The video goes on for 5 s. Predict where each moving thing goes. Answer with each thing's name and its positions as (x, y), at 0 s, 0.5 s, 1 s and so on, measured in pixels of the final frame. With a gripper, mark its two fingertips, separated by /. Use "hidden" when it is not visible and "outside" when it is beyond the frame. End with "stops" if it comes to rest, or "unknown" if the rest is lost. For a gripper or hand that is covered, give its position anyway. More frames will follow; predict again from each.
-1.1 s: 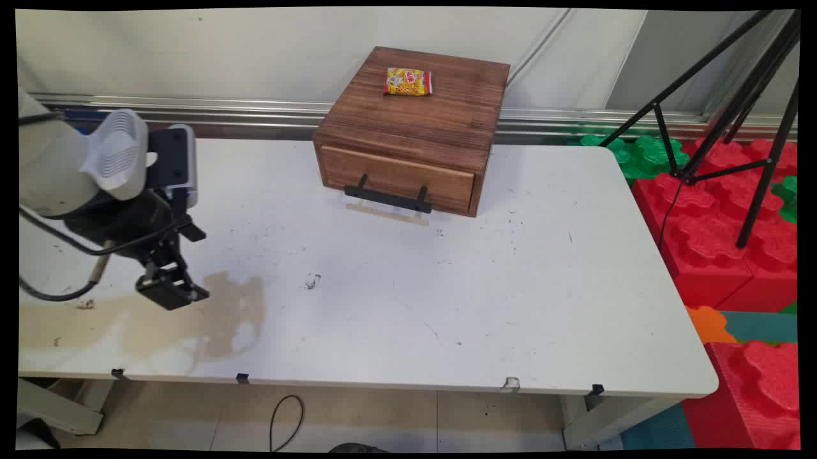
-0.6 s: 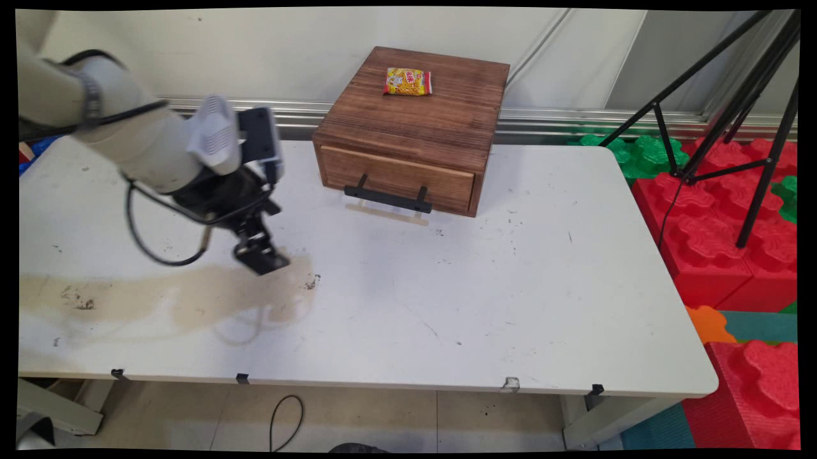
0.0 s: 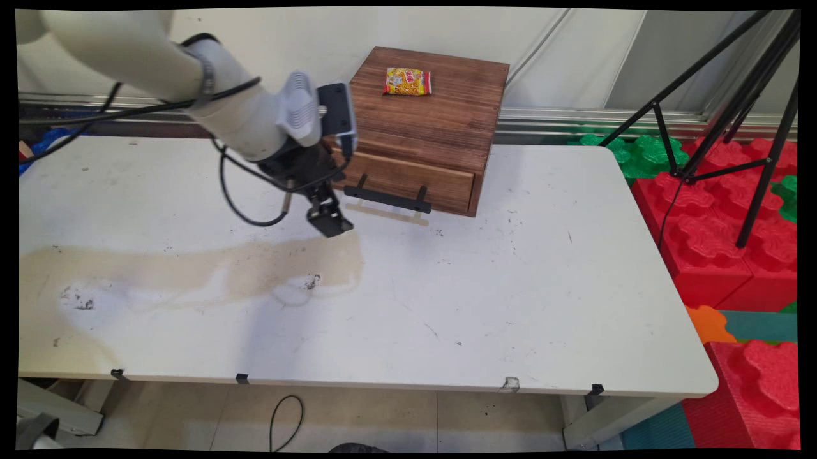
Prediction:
wooden drawer with black handle: (405, 156) (405, 156) (405, 156) (405, 156) (404, 157) (403, 160) (401, 166) (398, 177) (394, 190) (387, 208) (383, 221)
blue can: hidden hidden hidden hidden hidden hidden hidden hidden (423, 162) (417, 175) (414, 184)
small orange and black item: hidden hidden hidden hidden hidden hidden hidden hidden (404, 193) (396, 212) (391, 226)
black robot gripper: (350, 229)/(342, 180) (364, 222)/(361, 177) (379, 215)/(379, 173) (376, 226)/(383, 183) (374, 238)/(384, 193) (373, 248)/(384, 200) (370, 259)/(382, 209) (362, 276)/(376, 225) (351, 297)/(368, 244) (337, 325)/(357, 268) (328, 344)/(350, 284)

